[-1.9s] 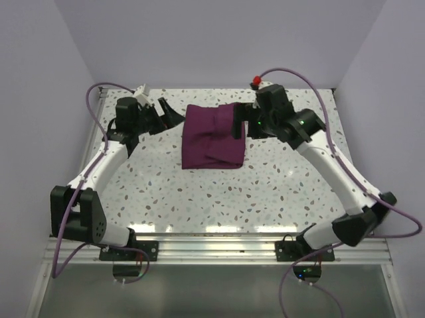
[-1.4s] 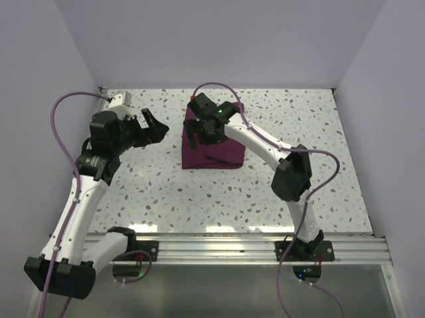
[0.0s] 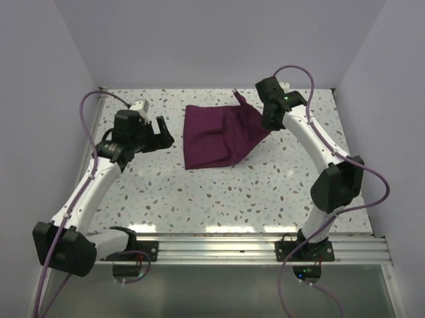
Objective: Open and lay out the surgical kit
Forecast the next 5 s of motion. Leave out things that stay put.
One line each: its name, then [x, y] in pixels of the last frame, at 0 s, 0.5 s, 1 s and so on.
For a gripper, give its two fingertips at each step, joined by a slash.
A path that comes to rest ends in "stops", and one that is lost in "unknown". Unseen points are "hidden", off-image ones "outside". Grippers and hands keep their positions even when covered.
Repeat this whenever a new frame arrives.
purple cloth wrap: [222, 134] [227, 135] [231, 136] [234, 137] [229, 137] [218, 137] [214, 137] stops
robot's left gripper: [151, 144]/[173, 140] [201, 144]/[222, 149] [205, 156]/[222, 162] [219, 153]/[219, 153] [160, 137]/[162, 137] [144, 172]/[165, 165] [133, 172]/[155, 163] [130, 176]/[153, 167] [132, 178]/[155, 170] stops
robot's right gripper: [271, 128]/[271, 128] [272, 152]/[296, 154] [282, 139]/[308, 144] [282, 142]/[308, 147] [266, 121]/[289, 125] [256, 113]/[277, 117] [268, 112]/[285, 120] [274, 113]/[283, 119] [278, 115]/[278, 115] [280, 116]/[280, 116] [278, 105]/[278, 105]

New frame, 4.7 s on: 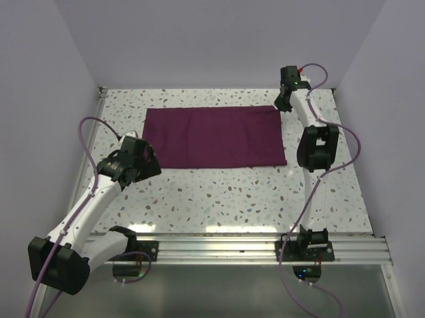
purple cloth wrap: [214, 137] [214, 137] [214, 146] stops
robot's left gripper: [133, 178]/[156, 170] [134, 170]/[157, 162] [141, 146]/[164, 138] [143, 143]/[165, 135] [125, 148]/[144, 138] [134, 156]/[145, 149] [136, 149]/[140, 146] [138, 147]/[138, 147] [133, 139]/[133, 139] stops
robot's right gripper: [282, 110]/[282, 110] [267, 121]/[267, 121] [280, 188]/[280, 188] [277, 212]/[296, 216] [258, 184]/[281, 189] [257, 181]/[281, 185] [258, 179]/[281, 184] [254, 182]/[277, 186] [248, 204]/[270, 205] [263, 206]/[264, 206] [264, 202]/[264, 202]

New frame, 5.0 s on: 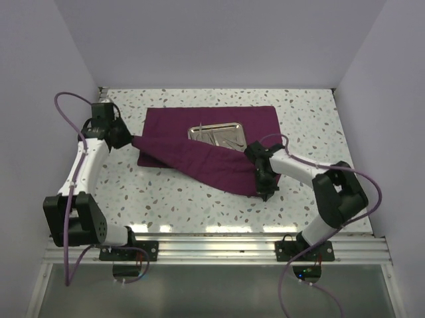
purple cloth wrap: [214, 146] [213, 154] [215, 165] [215, 166] [215, 166] [215, 166] [217, 164] stops
steel instrument tray: [217, 140] [217, 140] [217, 140] [217, 140] [217, 140] [218, 140] [219, 135] [218, 129] stops
slim steel tweezers: [232, 142] [232, 142] [232, 142] [232, 142] [232, 142] [233, 141] [234, 136] [234, 130] stops
slim steel tweezers: [211, 147] [211, 147] [211, 147] [211, 147] [211, 147] [211, 147] [213, 142] [213, 136] stops
robot's left gripper: [132, 140]/[132, 140] [148, 171]/[148, 171] [138, 201]/[148, 196] [129, 180]/[152, 169] [139, 139]/[157, 131] [146, 119]/[154, 115] [154, 110]/[154, 110] [139, 113]/[153, 103] [150, 133]/[168, 126] [173, 173]/[188, 172] [168, 198]/[182, 197]
robot's right gripper: [265, 199]/[265, 199] [284, 203]/[284, 203] [278, 208]/[300, 213] [272, 187]/[297, 192] [263, 138]/[283, 145] [267, 126]/[283, 132] [274, 119]/[274, 119] [271, 111]/[285, 122] [283, 126]/[300, 136] [280, 144]/[298, 153] [276, 150]/[293, 158]

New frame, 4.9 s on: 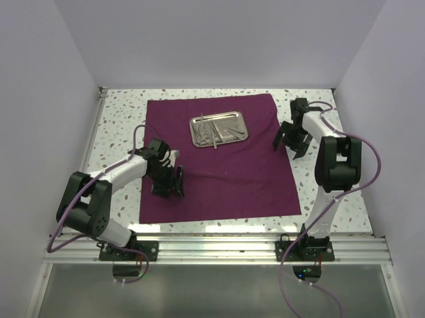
robot's left gripper: [169, 197]/[183, 196] [158, 221]/[175, 220] [171, 138]/[194, 138] [180, 140]/[197, 135] [162, 143]/[181, 140] [150, 156]/[170, 151] [139, 169]/[160, 162] [132, 172]/[154, 165] [129, 176]/[152, 170] [132, 175]/[154, 169] [139, 169]/[160, 163]
robot's right gripper: [277, 150]/[293, 158] [276, 152]/[292, 160] [268, 124]/[284, 132] [231, 108]/[247, 112] [231, 120]/[243, 121] [230, 124]/[242, 124] [222, 123]/[232, 122] [227, 120]/[232, 120] [230, 120]/[230, 120] [233, 110]/[233, 110] [225, 107]/[237, 107]

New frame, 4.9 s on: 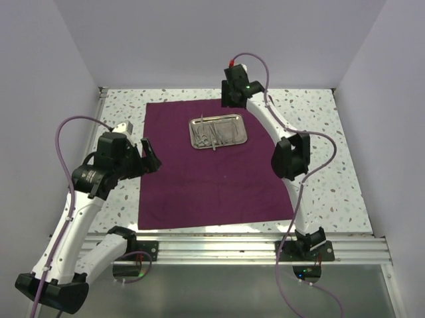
slim steel tweezers: [235, 129] [235, 129] [234, 130] [234, 130] [236, 130] [254, 155] [261, 183] [261, 189] stops
robot's left gripper: [139, 169]/[160, 163] [138, 174]/[159, 168] [140, 174]/[162, 168] [142, 174]/[163, 168] [142, 171]/[164, 166] [149, 161]/[169, 156] [153, 157]/[173, 152] [143, 164]/[165, 160] [135, 172]/[157, 168] [135, 172]/[157, 168] [137, 174]/[159, 170]
robot's right gripper: [226, 104]/[238, 104] [228, 117]/[238, 117] [230, 118]/[235, 118] [234, 121]/[234, 121] [236, 121]/[236, 121] [254, 133]/[254, 133] [258, 170]/[272, 170] [240, 128]/[259, 130] [215, 119]/[221, 119] [209, 120]/[216, 120] [214, 121]/[214, 121]

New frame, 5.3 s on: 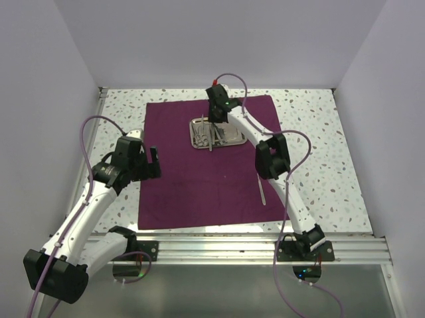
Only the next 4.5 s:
slim steel tweezers: [211, 137] [212, 133] [211, 135] [214, 131] [220, 167] [224, 193] [226, 187] stops
robot's right gripper: [213, 120]/[213, 120] [214, 110]/[214, 110] [216, 123]/[216, 123] [217, 117]/[217, 118] [216, 147]/[216, 147] [217, 178]/[217, 178] [218, 172]/[227, 172] [203, 140]/[213, 140] [210, 132]/[217, 131] [211, 137]/[217, 136]

